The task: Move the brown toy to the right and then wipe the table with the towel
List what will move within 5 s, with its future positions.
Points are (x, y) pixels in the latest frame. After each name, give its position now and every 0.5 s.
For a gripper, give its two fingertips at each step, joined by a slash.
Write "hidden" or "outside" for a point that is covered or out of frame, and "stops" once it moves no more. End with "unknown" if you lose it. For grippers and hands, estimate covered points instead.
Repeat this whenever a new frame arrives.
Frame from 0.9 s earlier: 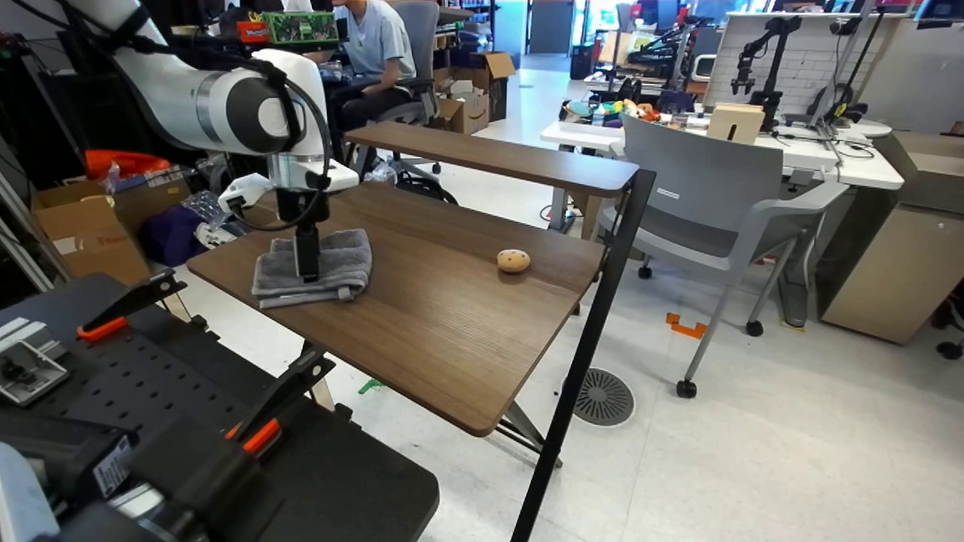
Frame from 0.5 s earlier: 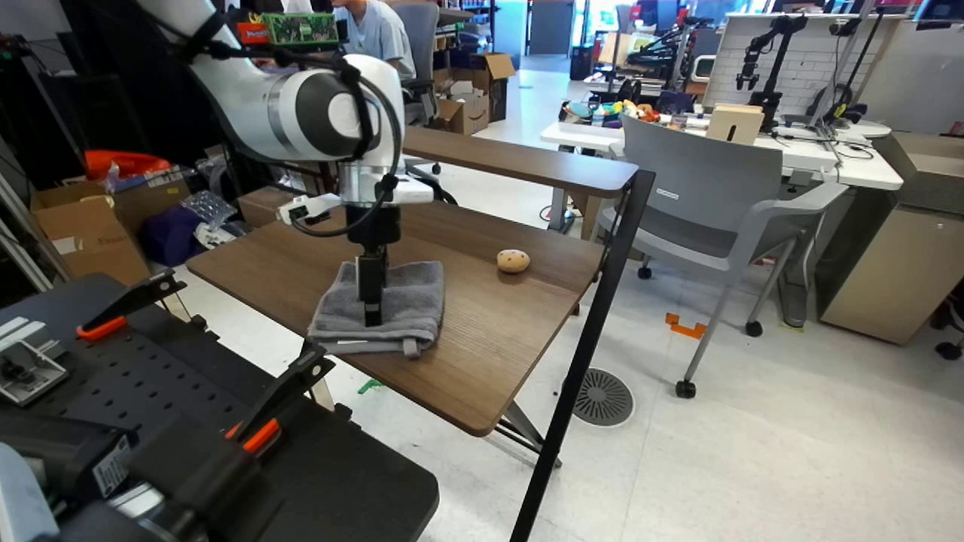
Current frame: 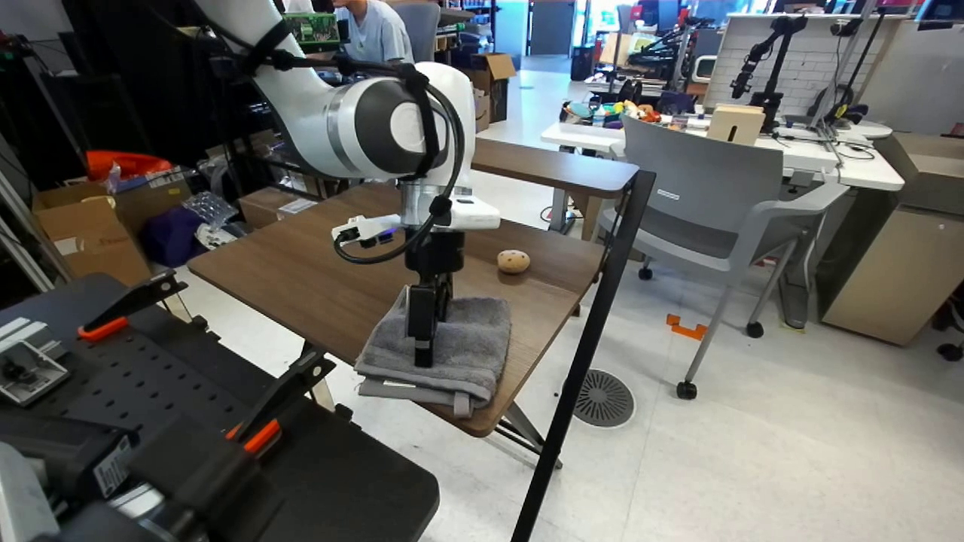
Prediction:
gray folded towel: (437, 349) (366, 293) (348, 252) (402, 236) (397, 220) (354, 215) (386, 249) (399, 274) (328, 261) (308, 257) (372, 275)
gripper: (424, 363)/(436, 340) (368, 314)/(376, 295) (316, 267)/(327, 246) (407, 253)/(425, 230) (384, 237)/(402, 213) (336, 232)/(352, 208) (386, 262)/(405, 237) (384, 290)/(404, 265) (310, 286)/(321, 264) (289, 280)/(295, 260) (353, 294)/(362, 273)

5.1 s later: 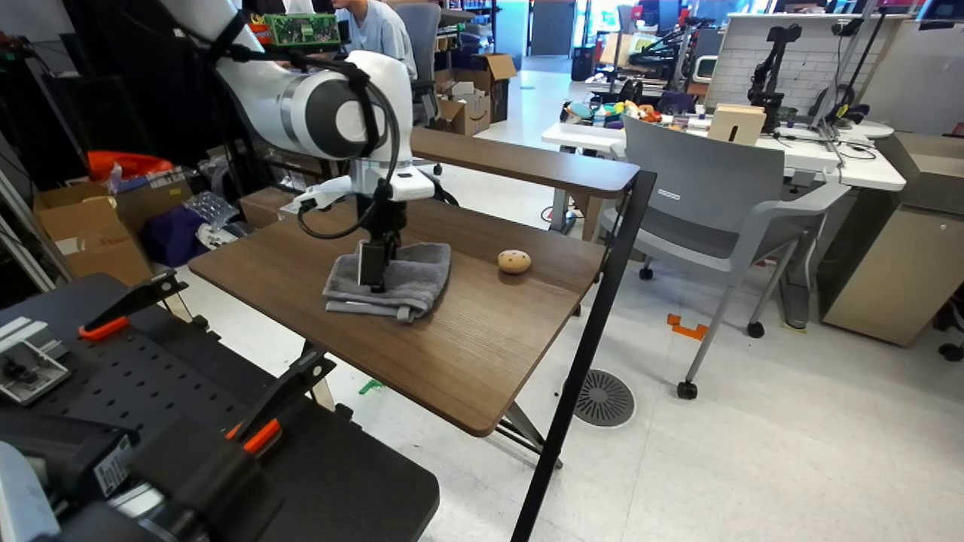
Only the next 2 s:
gray folded towel: (389, 280) (455, 327) (453, 328) (433, 298) (420, 280)
gripper: (377, 303)/(388, 281) (438, 344)/(458, 320) (438, 340)/(454, 318) (410, 288)/(418, 265) (403, 227)/(409, 202)

